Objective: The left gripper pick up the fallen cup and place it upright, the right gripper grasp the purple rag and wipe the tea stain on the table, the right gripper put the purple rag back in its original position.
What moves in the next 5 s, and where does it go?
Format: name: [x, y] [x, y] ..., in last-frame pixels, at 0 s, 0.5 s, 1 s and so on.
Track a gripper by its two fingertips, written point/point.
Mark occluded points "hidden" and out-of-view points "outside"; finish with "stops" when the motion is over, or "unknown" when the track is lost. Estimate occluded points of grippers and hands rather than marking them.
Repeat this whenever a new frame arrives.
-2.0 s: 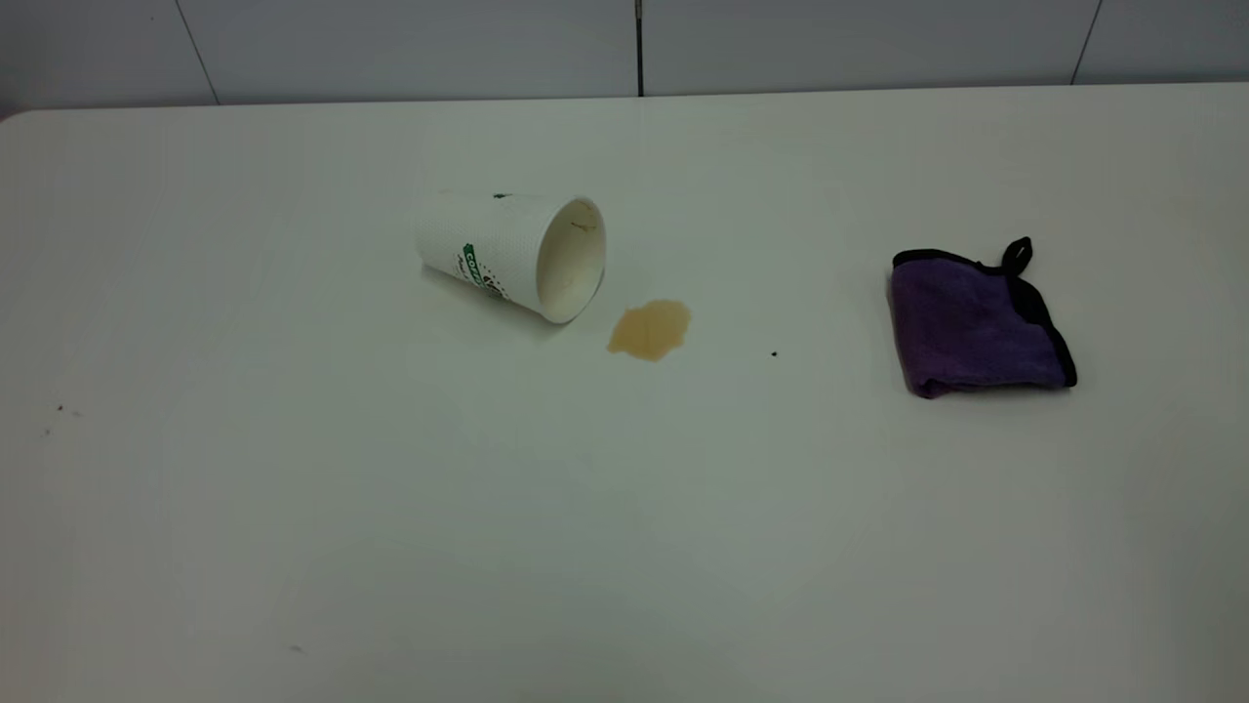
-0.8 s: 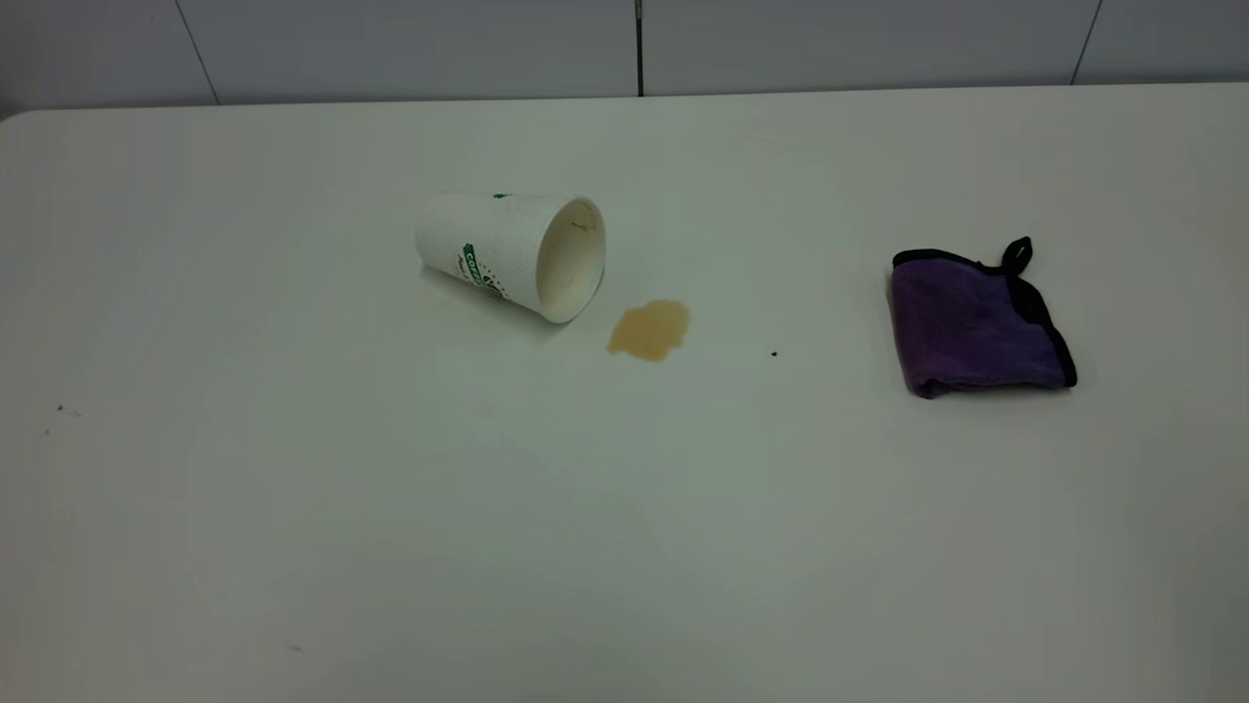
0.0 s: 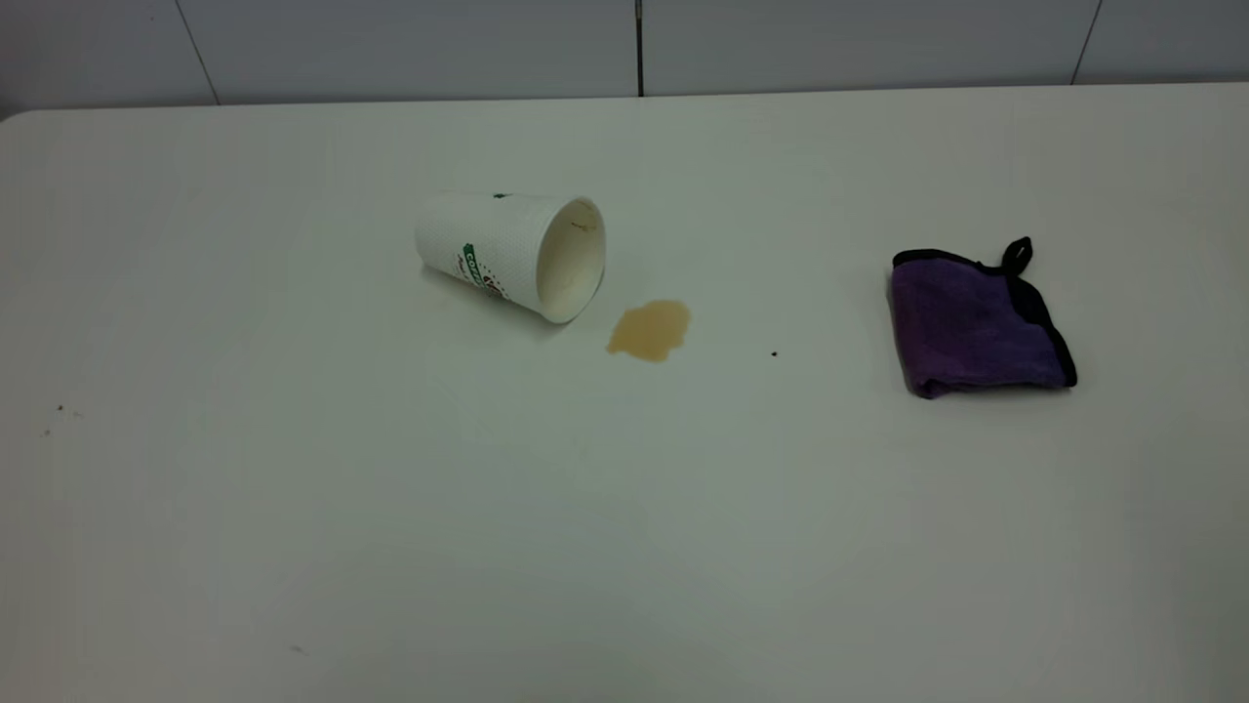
white paper cup: [511, 256] [511, 256] [511, 256] [511, 256] [511, 256] [511, 256] [511, 256] [508, 256] [441, 251] [423, 235] [414, 195]
robot's left gripper: outside outside outside [270, 262]/[349, 304] [506, 235]/[566, 294] [564, 171]/[618, 233] [533, 180]/[582, 243] [518, 190]/[555, 243] [433, 202]/[433, 202] [373, 189]/[373, 189] [369, 174]/[369, 174]

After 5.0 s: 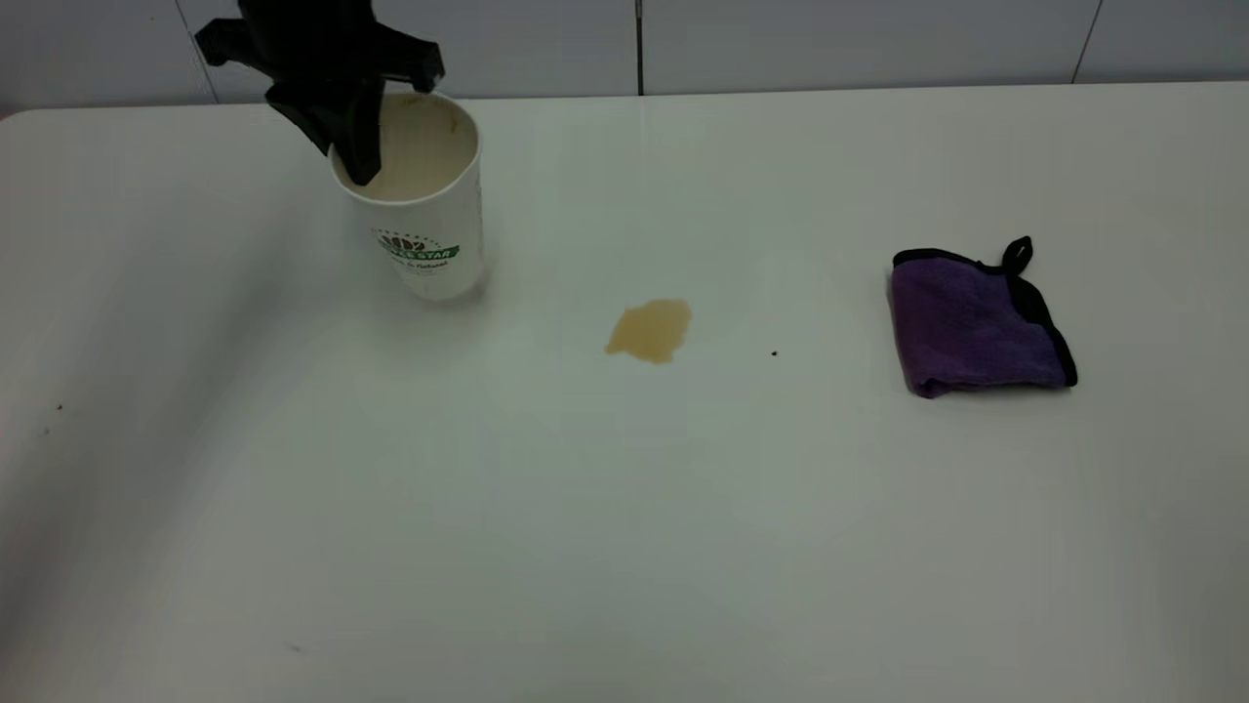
white paper cup: [414, 195] [410, 256] stops
robot's left gripper: [369, 174]/[369, 174] [363, 237]/[365, 238] [345, 213]/[394, 216] [319, 6]/[383, 9] outside outside outside outside outside stops

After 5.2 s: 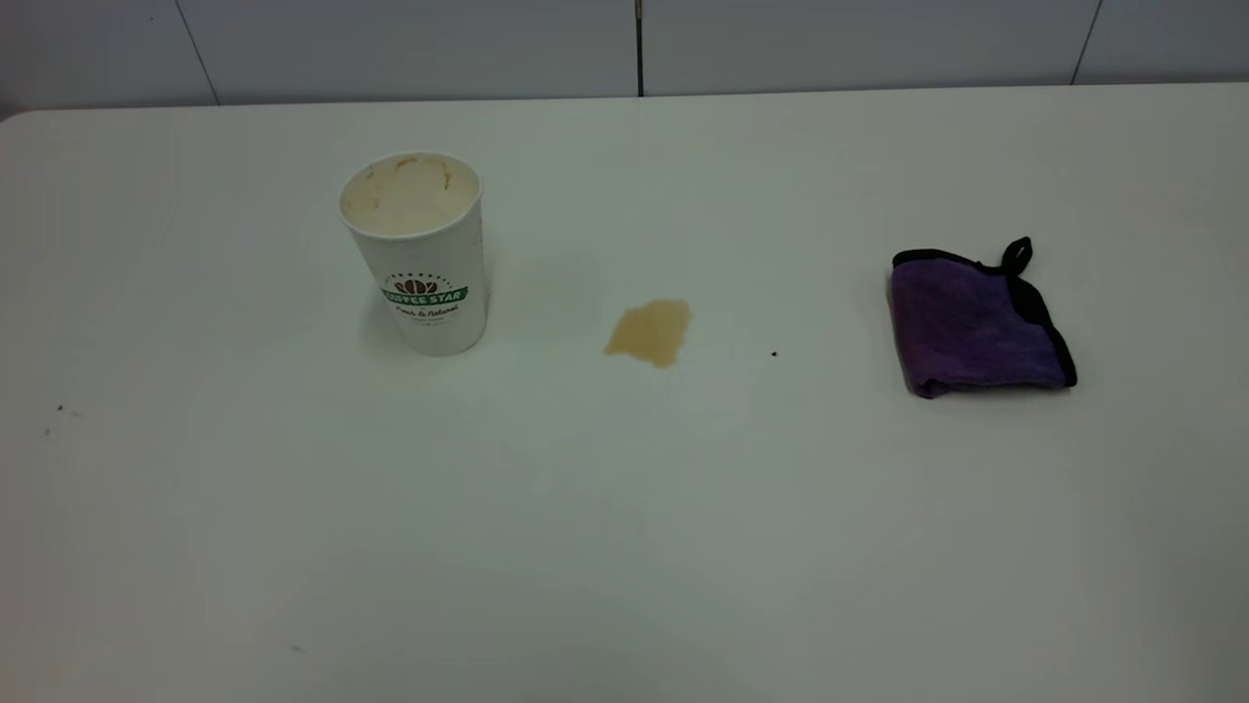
purple rag with black trim: [978, 324] [978, 324] [978, 324] [978, 324] [978, 324] [978, 324] [971, 324] [954, 322] [842, 313] [694, 329] [696, 333]
robot's right gripper: outside outside outside [1200, 124]/outside [1044, 211]/[1121, 205] [1005, 292]/[1078, 276] [951, 306]/[1019, 291] [953, 308]/[965, 305] [805, 274]/[810, 273] [639, 292]/[644, 290] [556, 373]/[561, 371]

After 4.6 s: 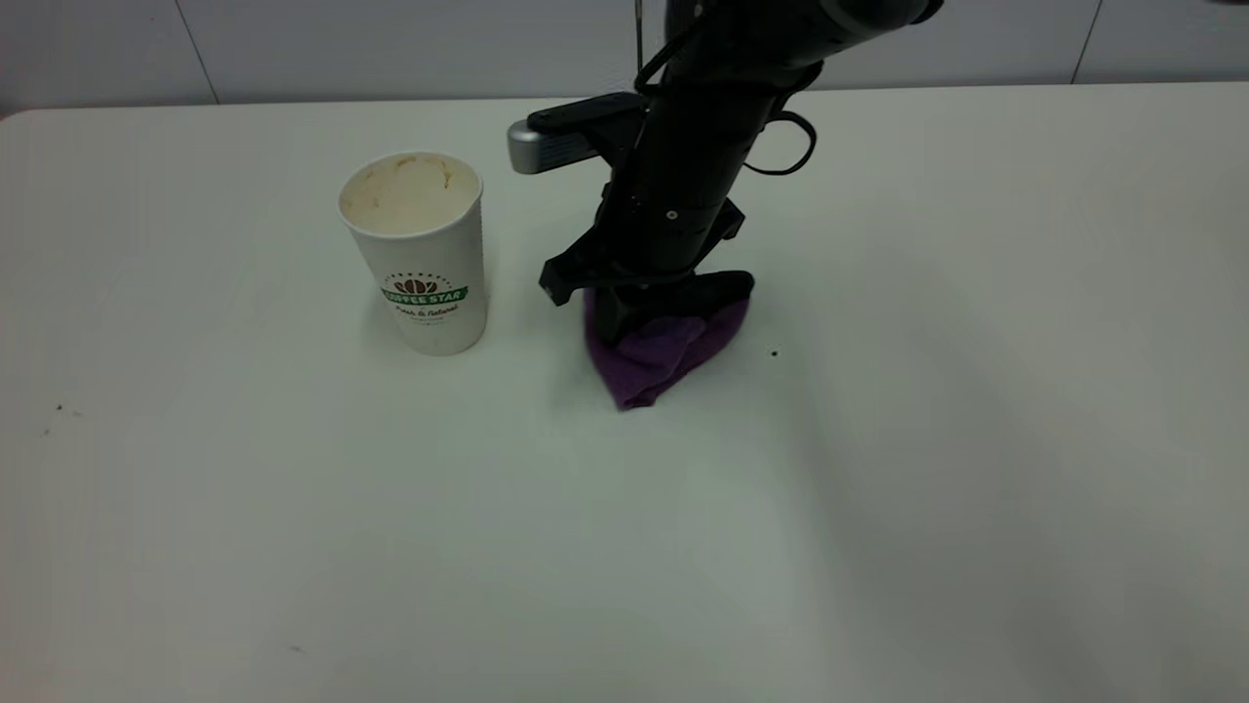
purple rag with black trim: [663, 334] [704, 332] [745, 330] [921, 323] [1005, 323] [983, 331] [968, 336] stops
robot's right gripper: [612, 303]/[617, 301] [561, 364]/[566, 361] [710, 309]/[715, 306] [932, 295]/[937, 293] [996, 310]/[1002, 309] [944, 297]/[997, 286] [977, 23]/[1040, 17] outside outside outside outside

